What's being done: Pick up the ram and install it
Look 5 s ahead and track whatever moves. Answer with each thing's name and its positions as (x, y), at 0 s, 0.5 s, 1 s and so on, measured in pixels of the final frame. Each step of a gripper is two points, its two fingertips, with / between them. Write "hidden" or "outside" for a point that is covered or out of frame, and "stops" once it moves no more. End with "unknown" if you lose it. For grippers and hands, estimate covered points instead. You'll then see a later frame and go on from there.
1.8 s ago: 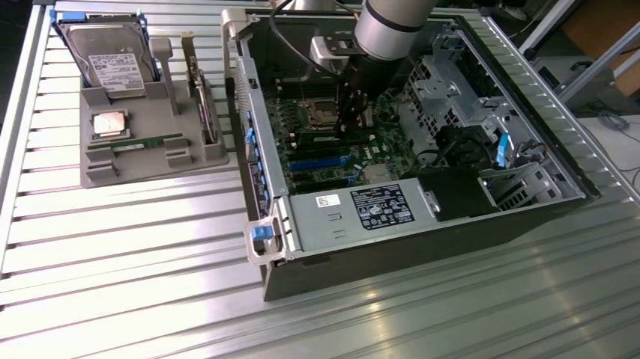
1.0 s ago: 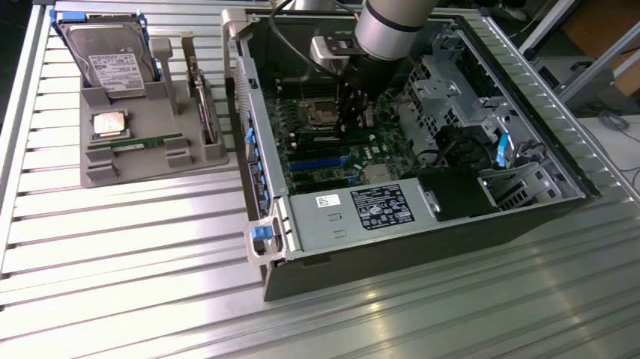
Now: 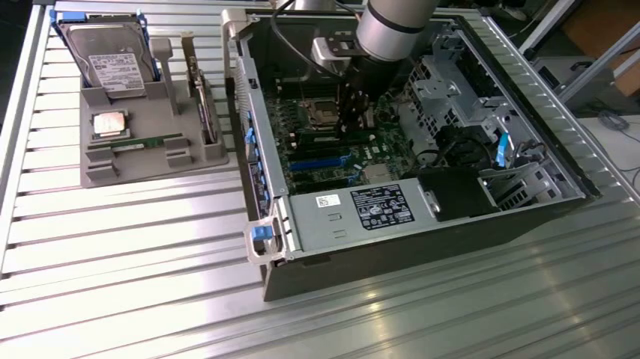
black robot gripper: (338, 137)/(343, 137) (340, 134)/(345, 134) (343, 132)/(348, 132) (345, 130)/(350, 130) (348, 128)/(353, 128) (357, 125)/(362, 125) (369, 122)/(374, 123) (376, 121)/(381, 122) (382, 121)/(387, 122) (388, 120)/(393, 121) (392, 120)/(397, 121)

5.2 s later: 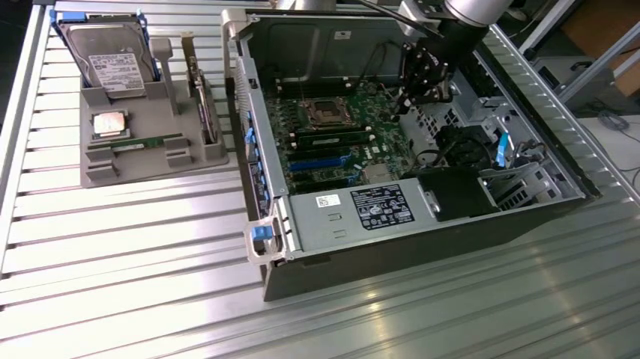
black robot gripper: (392, 120)/(397, 121) (389, 119)/(394, 120) (383, 119)/(388, 120) (375, 120)/(380, 121) (372, 124)/(377, 125) (369, 128)/(374, 129) (364, 131)/(369, 132) (353, 132)/(358, 132) (342, 133)/(347, 133) (331, 134)/(336, 134) (320, 134)/(325, 134)

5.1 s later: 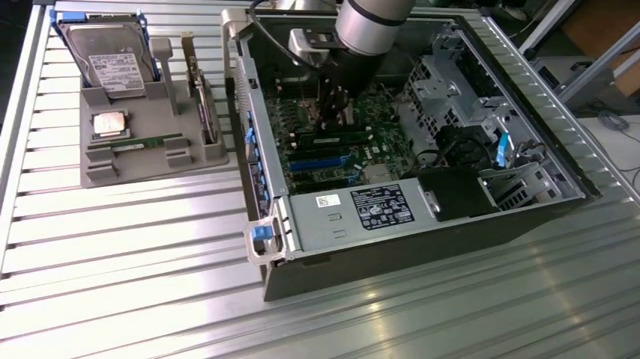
black robot gripper: (318, 135)/(323, 135) (308, 136)/(313, 136) (307, 137)/(312, 137) (307, 137)/(312, 137) (313, 136)/(318, 136) (323, 133)/(328, 133) (333, 130)/(338, 130) (345, 128)/(350, 128) (358, 126)/(363, 126) (370, 121)/(375, 122) (380, 114)/(385, 115)

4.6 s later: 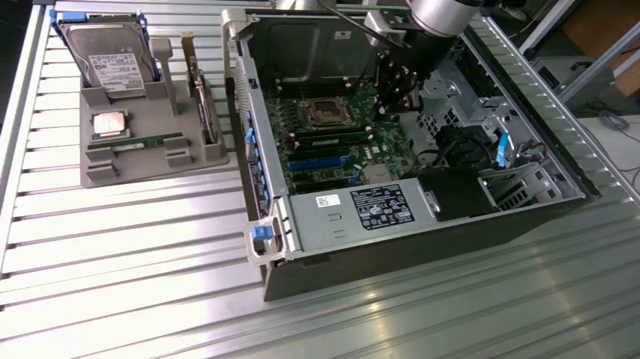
black robot gripper: (373, 120)/(378, 121) (382, 113)/(387, 114) (388, 108)/(393, 109) (392, 106)/(397, 107) (395, 103)/(400, 104) (398, 101)/(403, 102) stops

